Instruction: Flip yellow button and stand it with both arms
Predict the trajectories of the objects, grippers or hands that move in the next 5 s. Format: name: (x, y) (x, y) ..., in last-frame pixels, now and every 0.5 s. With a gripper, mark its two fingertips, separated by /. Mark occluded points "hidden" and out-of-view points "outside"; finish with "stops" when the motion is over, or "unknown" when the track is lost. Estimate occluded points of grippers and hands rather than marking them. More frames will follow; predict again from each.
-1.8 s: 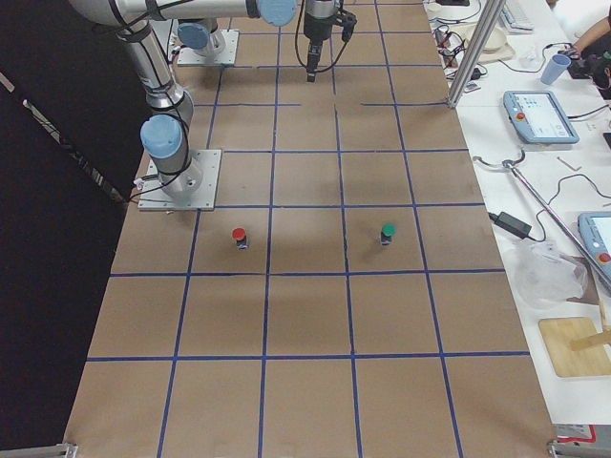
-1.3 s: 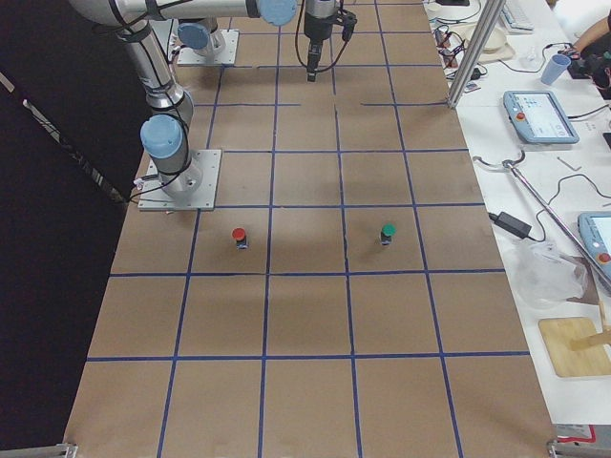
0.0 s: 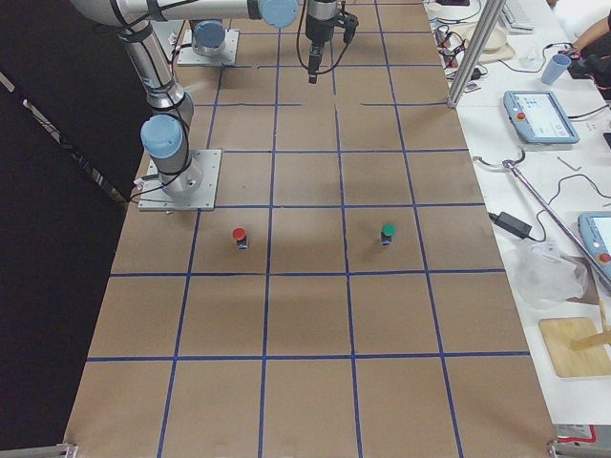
robot's left gripper: outside outside outside/(319, 3) (320, 2)/(314, 9) (320, 3)/(314, 11) (320, 4)/(315, 10) (320, 5)/(316, 10) (321, 5)/(318, 8) outside/(317, 2) (306, 6)/(302, 5) (297, 10)/(293, 5)
robot's right gripper: (317, 65)/(312, 83) (321, 64)/(316, 82) (322, 66)/(317, 84) (320, 68)/(316, 86) (317, 69)/(312, 87) (317, 69)/(313, 86) (320, 67)/(315, 85) (320, 66)/(316, 84) (321, 65)/(316, 83) (328, 62)/(321, 81) (325, 44)/(306, 62)

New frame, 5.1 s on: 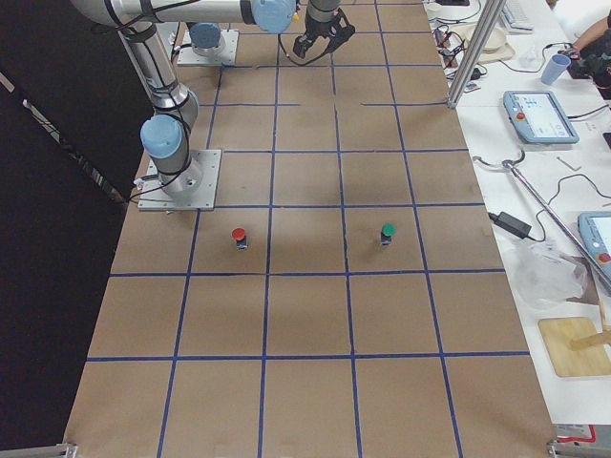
robot's left gripper: (296, 9)/(292, 2) (299, 4)/outside (301, 3)/outside (300, 3)/outside (300, 3)/outside (300, 3)/outside (299, 4)/outside (299, 4)/outside (299, 4)/outside (299, 4)/outside (299, 8)/outside
robot's right gripper: (323, 37)/(302, 55) (324, 23)/(297, 35) (322, 8)/(294, 16) (322, 2)/(293, 8) (315, 1)/(286, 6) (313, 1)/(284, 5) (311, 2)/(282, 6) (308, 3)/(279, 7) (305, 3)/(284, 6) (302, 3)/(289, 4) (303, 1)/(291, 3)

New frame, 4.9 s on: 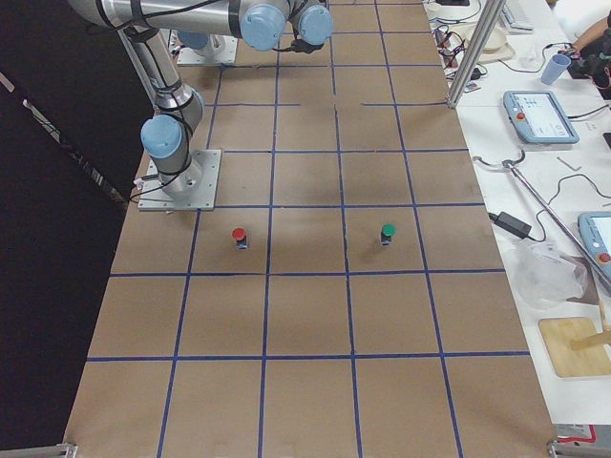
yellow push button: hidden hidden hidden (290, 96) (300, 134) (310, 174) (315, 197) (318, 213) (321, 228) (323, 234) (320, 230)
robot's left gripper: (299, 6)/outside (298, 10)/outside (296, 9)/outside (305, 6)/outside (318, 2)/(320, 5) outside outside outside stops
robot's right gripper: (303, 2)/(290, 3) (305, 2)/(292, 4) (304, 33)/(291, 36) (295, 88)/(286, 96) (308, 135)/(303, 143) (316, 167)/(314, 176) (318, 194)/(318, 204) (322, 212)/(322, 222) (323, 221)/(324, 230) (325, 229)/(326, 239) (321, 225)/(322, 235)

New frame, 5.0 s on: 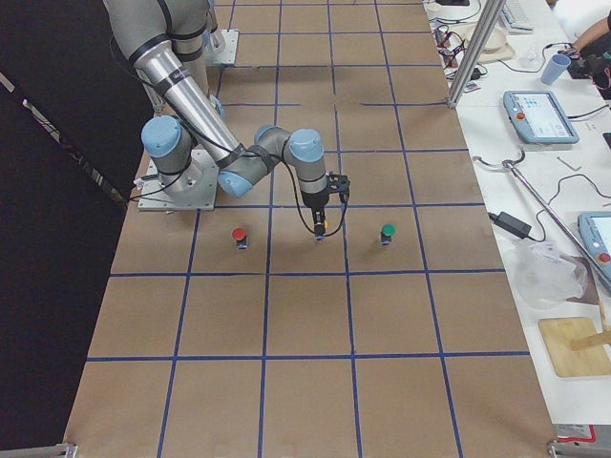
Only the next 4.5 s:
robot's right gripper: (321, 225)/(322, 235) (318, 224)/(319, 233) (315, 229)/(315, 239) (312, 228)/(312, 238) (313, 219)/(313, 241) (308, 199)/(306, 223) (316, 149)/(313, 173) (317, 84)/(317, 104) (302, 55)/(303, 74) (300, 63)/(299, 82)

